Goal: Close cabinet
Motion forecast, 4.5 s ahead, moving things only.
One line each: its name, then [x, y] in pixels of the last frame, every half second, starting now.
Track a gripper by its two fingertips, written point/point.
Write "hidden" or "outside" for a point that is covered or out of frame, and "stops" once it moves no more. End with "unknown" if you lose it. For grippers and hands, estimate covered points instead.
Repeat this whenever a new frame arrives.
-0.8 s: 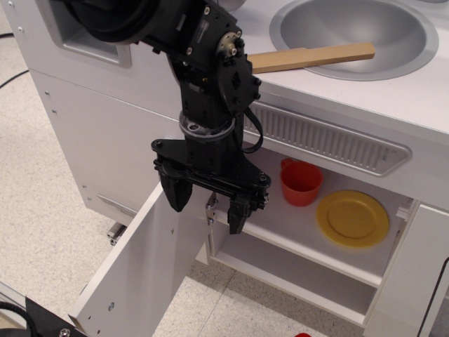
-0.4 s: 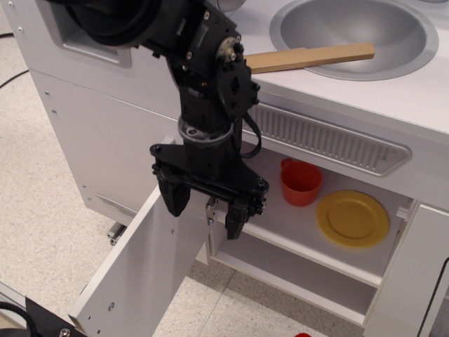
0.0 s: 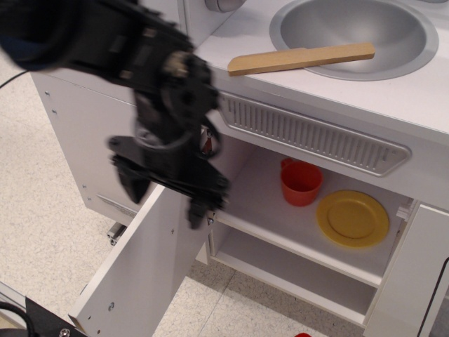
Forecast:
white cabinet door: [146, 263] [153, 264] [160, 265] [212, 264] [246, 253] [247, 252] [252, 250] [257, 248] [285, 224] [299, 211]
black robot gripper: [136, 202]/[194, 227] [142, 207]/[199, 232] [147, 213]/[204, 236] [196, 222]/[252, 239] [242, 212]/[303, 227] [173, 228]/[230, 252] [182, 243]/[236, 265] [192, 257]/[242, 278] [235, 244]/[286, 258] [251, 241]/[302, 253]

